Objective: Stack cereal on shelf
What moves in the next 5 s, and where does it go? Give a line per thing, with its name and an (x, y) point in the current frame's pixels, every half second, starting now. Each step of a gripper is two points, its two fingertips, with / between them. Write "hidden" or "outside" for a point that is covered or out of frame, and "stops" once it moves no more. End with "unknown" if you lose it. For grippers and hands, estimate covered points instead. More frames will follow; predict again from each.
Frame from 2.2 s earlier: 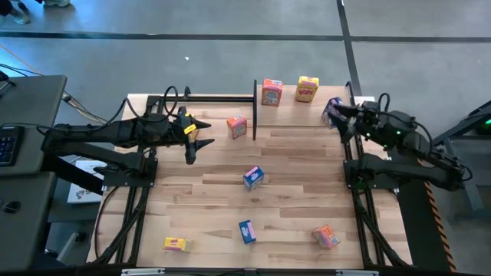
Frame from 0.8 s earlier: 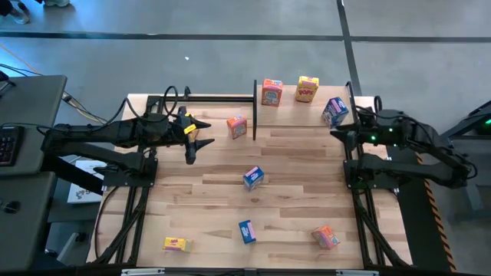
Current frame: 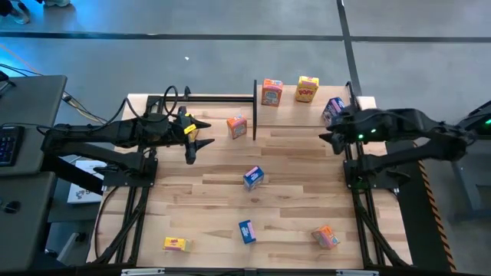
robot's right gripper: (319, 136)/(326, 130) (318, 138)/(328, 132) (318, 133)/(329, 127) (321, 128)/(332, 122) (324, 125)/(335, 119) (327, 122)/(339, 116) (327, 123)/(339, 118) (325, 132)/(336, 127) (325, 130)/(336, 125) (328, 124)/(340, 119) (327, 121)/(339, 117)

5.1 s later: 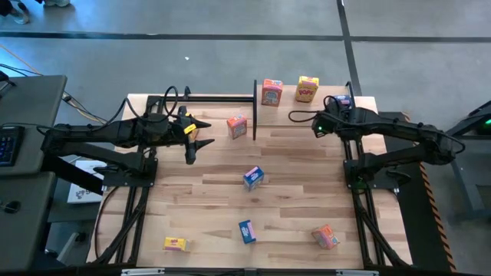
blue cereal box: (338, 110) (337, 107) (337, 103) (337, 101) (336, 100) (335, 100) (337, 97) stops
robot's right gripper: (327, 120)/(340, 116) (325, 119)/(337, 116) (325, 115)/(337, 113) (324, 111)/(336, 109) (321, 117)/(333, 115) (316, 114)/(328, 111) (318, 110)/(330, 108) (319, 108)/(331, 105) (319, 106)/(331, 103) (319, 108)/(331, 105) (314, 114)/(326, 110)

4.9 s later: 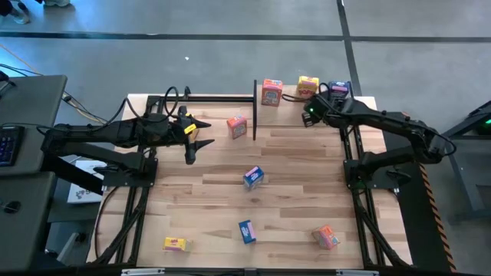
robot's left gripper: (211, 125)/(214, 139) (212, 124)/(215, 138) (213, 121)/(217, 135) (208, 92)/(218, 103) (211, 96)/(220, 107) (221, 98)/(230, 107) (227, 106)/(236, 115) (230, 111)/(238, 120) (232, 114)/(239, 124) (232, 118)/(239, 127) (233, 120)/(239, 128)
robot's right gripper: (315, 112)/(327, 108) (310, 116)/(321, 110) (311, 115)/(322, 108) (316, 111)/(327, 103) (321, 104)/(333, 95) stops

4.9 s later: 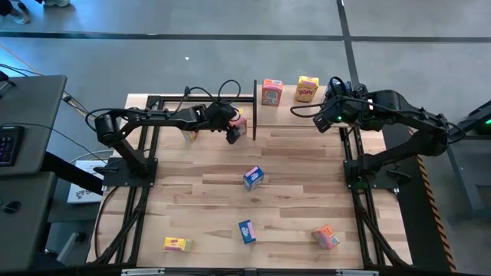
orange cereal box: (237, 126) (238, 126) (237, 124) (236, 120) (237, 107) (252, 98) (264, 101) (266, 102) stops
robot's left gripper: (233, 119)/(239, 128) (235, 123)/(239, 128) (234, 120)/(237, 126) (232, 116)/(234, 122) (231, 102)/(234, 109) (246, 91)/(249, 98) (263, 95)/(265, 103) (263, 95)/(265, 103) (264, 98)/(266, 105) stops

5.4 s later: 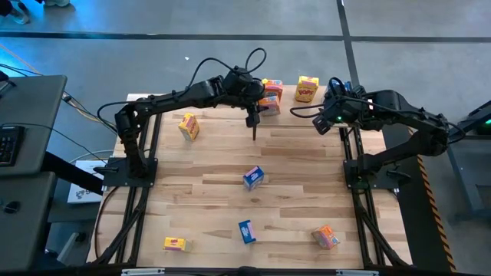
robot's left gripper: (266, 100)/(267, 107) (266, 100)/(267, 107) (266, 100)/(267, 107) (267, 100)/(268, 109) (267, 98)/(269, 108) (267, 95)/(269, 105) (260, 89)/(262, 100) (252, 106)/(253, 117) (259, 107)/(261, 118) (261, 104)/(263, 115) (258, 111)/(260, 122)
robot's right gripper: (320, 109)/(331, 101) (319, 112)/(330, 103) (314, 130)/(323, 121) stops

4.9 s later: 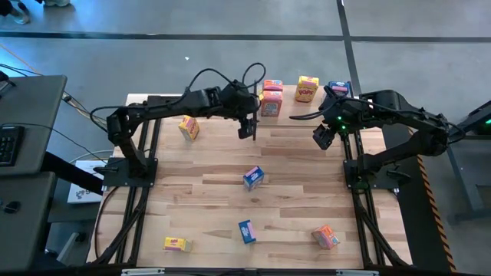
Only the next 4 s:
robot's left gripper: (257, 110)/(258, 121) (265, 116)/(266, 127) (256, 135)/(256, 146) (256, 147)/(257, 158) (258, 151)/(258, 163) (259, 149)/(259, 162) (259, 153)/(261, 166) (255, 157)/(260, 170) (252, 163)/(259, 174)

